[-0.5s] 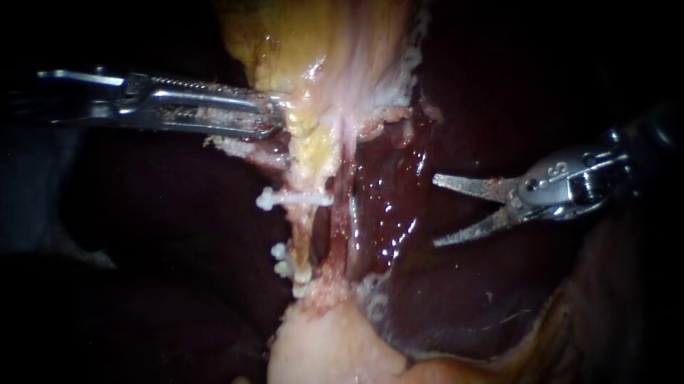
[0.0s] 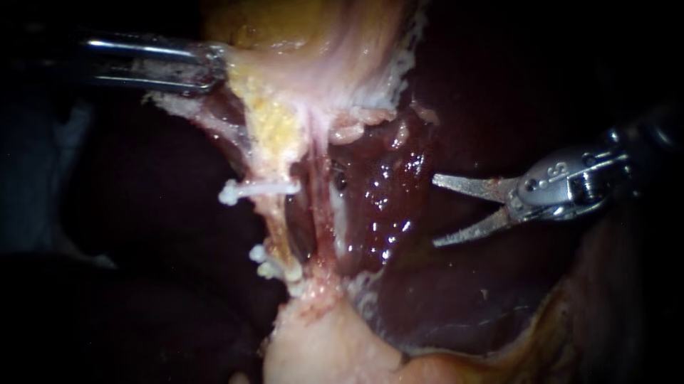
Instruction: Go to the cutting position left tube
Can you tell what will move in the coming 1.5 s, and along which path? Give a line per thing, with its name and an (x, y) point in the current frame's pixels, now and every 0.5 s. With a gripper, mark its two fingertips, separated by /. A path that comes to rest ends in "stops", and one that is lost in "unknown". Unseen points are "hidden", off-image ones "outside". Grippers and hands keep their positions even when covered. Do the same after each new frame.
right gripper: (433, 178)/(433, 243) (361, 203)/(361, 271) (295, 219)/(287, 282) (284, 207)/(264, 265)

